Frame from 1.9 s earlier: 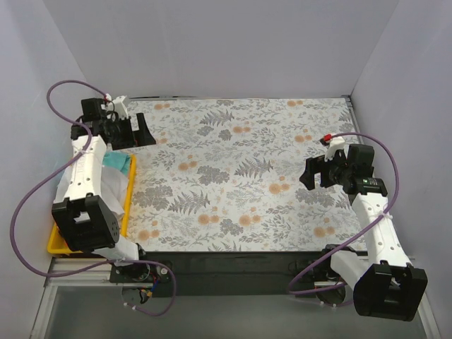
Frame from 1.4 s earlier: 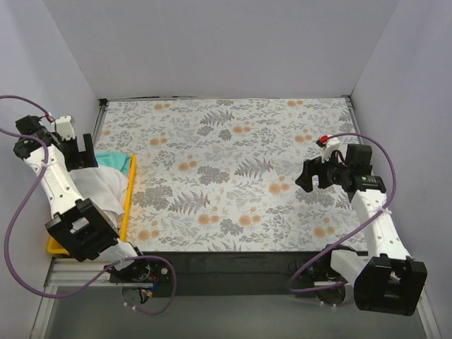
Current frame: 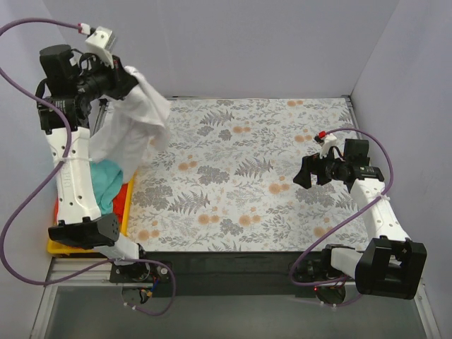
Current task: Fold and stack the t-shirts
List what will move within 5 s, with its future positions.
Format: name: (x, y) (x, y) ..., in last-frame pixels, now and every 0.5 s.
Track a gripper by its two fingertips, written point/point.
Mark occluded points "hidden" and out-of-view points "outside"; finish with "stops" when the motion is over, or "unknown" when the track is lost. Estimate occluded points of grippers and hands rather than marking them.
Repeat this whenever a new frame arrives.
white t-shirt: (132, 124) (227, 98) (243, 156) (246, 165) (246, 165) (245, 173) (244, 176) (244, 175) (244, 175) (253, 166) (266, 152)
robot's left gripper: (137, 78)/(138, 79) (187, 61)/(191, 63) (172, 140)/(185, 140) (191, 183)/(205, 191) (192, 172)/(208, 178) (181, 185)/(194, 191) (202, 214)/(203, 228) (211, 199)/(213, 216) (215, 201)/(215, 203) (203, 166)/(204, 168) (185, 138)/(186, 140)
robot's right gripper: (294, 179)/(311, 172) (307, 173)/(326, 168) (310, 172)/(329, 164) (304, 186)/(313, 180) (305, 178)/(309, 175) (307, 200)/(310, 196) (313, 220)/(315, 215) (313, 216)/(314, 214) (313, 212)/(313, 212) (324, 164)/(324, 164) (352, 113)/(352, 113)

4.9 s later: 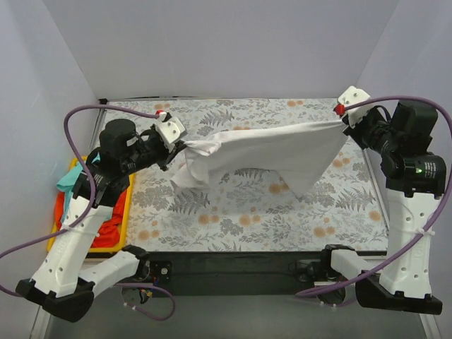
white t-shirt: (263, 155) (277, 113) (262, 93) (240, 143) (245, 153) (254, 111) (262, 32) (246, 120) (233, 160) stops
robot's left gripper: (186, 143)/(187, 145) (191, 41)/(193, 42) (160, 31)/(162, 33) (179, 190)/(180, 192) (178, 173)/(179, 174) (181, 60)/(182, 61) outside (177, 141)/(178, 142) (174, 200)/(174, 215) (187, 202)/(188, 215) (188, 199)/(192, 210)
robot's right gripper: (350, 120)/(350, 120) (356, 34)/(356, 34) (372, 31)/(372, 31) (316, 171)/(316, 171) (325, 157)/(325, 157) (335, 65)/(335, 65) outside (314, 129)/(314, 129) (312, 200)/(316, 176) (306, 187)/(312, 172) (303, 171)/(308, 161)

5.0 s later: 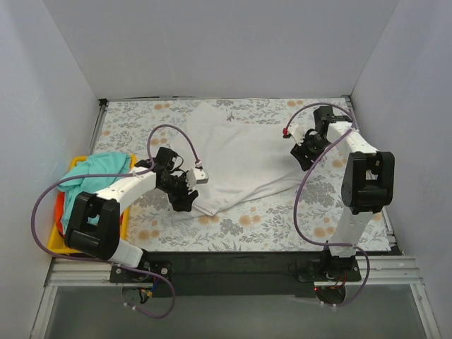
white t-shirt: (233, 160) (233, 160) (237, 162) (239, 168) (240, 172) (236, 177) (230, 186) (227, 189) (228, 189) (232, 188) (233, 188)
robot's left gripper: (188, 199)/(191, 210) (189, 200)/(192, 209) (190, 202)/(190, 203) (183, 220)/(182, 229) (188, 203)/(190, 208) (179, 200)/(182, 205) (173, 214)/(176, 220) (181, 148)/(189, 152) (180, 147)/(188, 149) (175, 131)/(184, 132) (181, 124)/(190, 125)
robot's right gripper: (303, 170)/(308, 160) (303, 168)/(303, 168) (311, 180)/(311, 180) (320, 215)/(323, 196) (314, 199)/(316, 192) (315, 210)/(317, 205) (316, 219)/(319, 212) (295, 154)/(299, 147) (294, 182)/(297, 177) (305, 189)/(309, 183) (298, 130)/(307, 121)

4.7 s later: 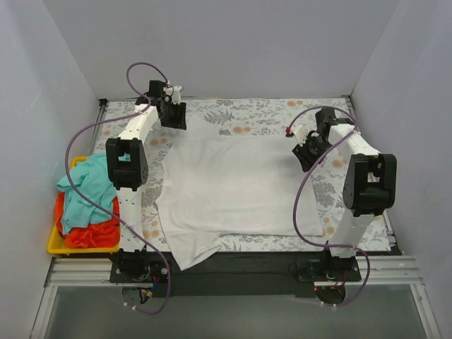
white t-shirt: (233, 188) (233, 188) (233, 188) (233, 188) (233, 188) (233, 188) (233, 187) (233, 188) (233, 197) stops
robot's left gripper: (178, 127)/(186, 129) (181, 121)/(190, 121) (183, 125)/(193, 126) (183, 124)/(193, 124) (186, 122)/(194, 123) (194, 122)/(195, 123) (195, 117)/(196, 117) (189, 127)/(190, 128) (185, 154)/(186, 155) (181, 170)/(182, 170) (181, 180)/(184, 183)
robot's right gripper: (304, 172)/(309, 165) (295, 133)/(304, 126) (296, 137)/(301, 132) (296, 136)/(296, 136) (296, 136)/(296, 136) (296, 136)/(296, 136) (299, 133)/(299, 133) (303, 143)/(303, 143) (306, 160)/(306, 160) (305, 170)/(305, 170) (304, 174)/(307, 169)

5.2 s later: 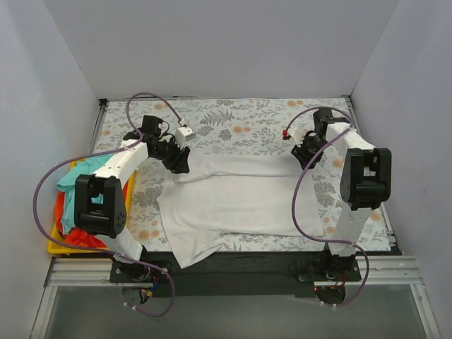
robot's left gripper: (186, 166)/(190, 171) (201, 162)/(206, 166) (208, 166)/(211, 168) (212, 190)/(213, 193) (194, 164)/(200, 171) (187, 180)/(188, 181) (175, 200)/(175, 209) (176, 161)/(183, 165) (168, 162)/(178, 161) (173, 163)/(178, 162) (166, 163)/(173, 161)
robot's right gripper: (303, 169)/(307, 162) (303, 159)/(308, 154) (305, 168)/(310, 163) (307, 165)/(313, 160) (307, 166)/(313, 162) (306, 173)/(311, 169) (307, 174)/(312, 170) (306, 164)/(312, 161) (304, 160)/(311, 158) (305, 161)/(306, 161) (305, 159)/(305, 159)

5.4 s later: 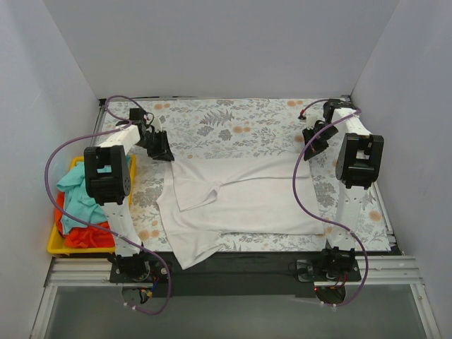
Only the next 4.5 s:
white t-shirt: (233, 201) (233, 197) (233, 196) (233, 196) (235, 183) (236, 172) stops
robot's left gripper: (171, 160)/(174, 159) (166, 157)/(167, 157) (163, 158)/(170, 156) (174, 167)/(181, 167) (177, 159)/(182, 159) (177, 142)/(191, 144) (177, 170)/(186, 177) (178, 179)/(186, 186) (180, 199)/(188, 211) (177, 208)/(181, 220)
robot's right gripper: (305, 159)/(305, 159) (305, 156)/(305, 156) (303, 157)/(311, 155) (298, 163)/(302, 161) (297, 159)/(301, 157) (297, 145)/(308, 137) (301, 195)/(305, 188) (303, 203)/(306, 194) (307, 200)/(308, 198) (308, 197)/(308, 197)

